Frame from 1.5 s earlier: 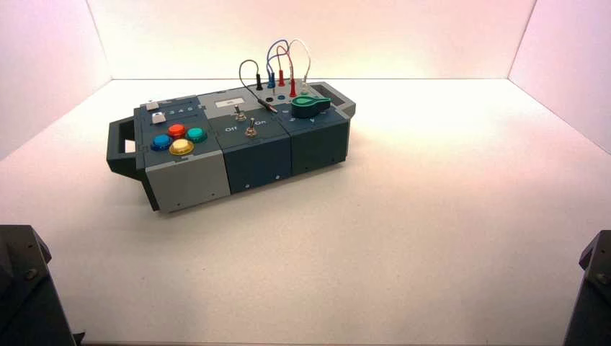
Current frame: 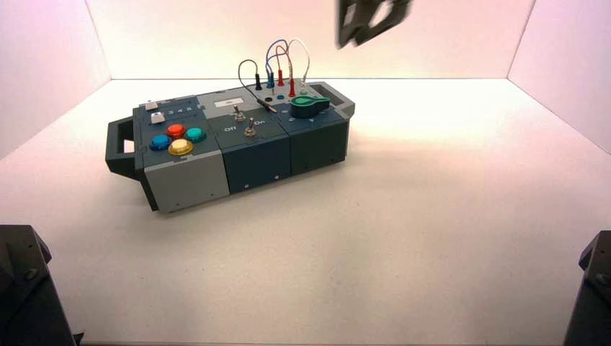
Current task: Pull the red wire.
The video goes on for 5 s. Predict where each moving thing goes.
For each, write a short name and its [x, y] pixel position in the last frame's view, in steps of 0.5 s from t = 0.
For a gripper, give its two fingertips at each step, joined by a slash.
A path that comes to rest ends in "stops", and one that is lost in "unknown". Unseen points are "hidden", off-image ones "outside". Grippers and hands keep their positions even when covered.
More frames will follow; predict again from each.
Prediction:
robot's right gripper: [337, 38]/[379, 35] [289, 63]/[329, 57] [274, 71]/[313, 67] [273, 78]/[307, 74] [285, 92]/[304, 89] [284, 93]/[310, 87] [280, 80]/[308, 74] [283, 76]/[307, 71] [283, 78]/[305, 73] [292, 78]/[295, 77] [292, 75]/[295, 75]

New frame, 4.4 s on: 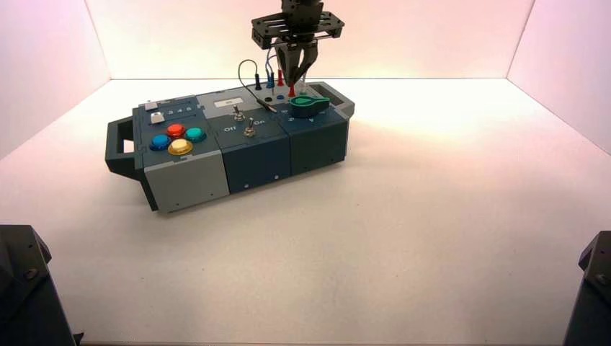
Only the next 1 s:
robot's right gripper: [292, 78]/[295, 78] [292, 77]/[295, 76] [291, 58]/[294, 57]

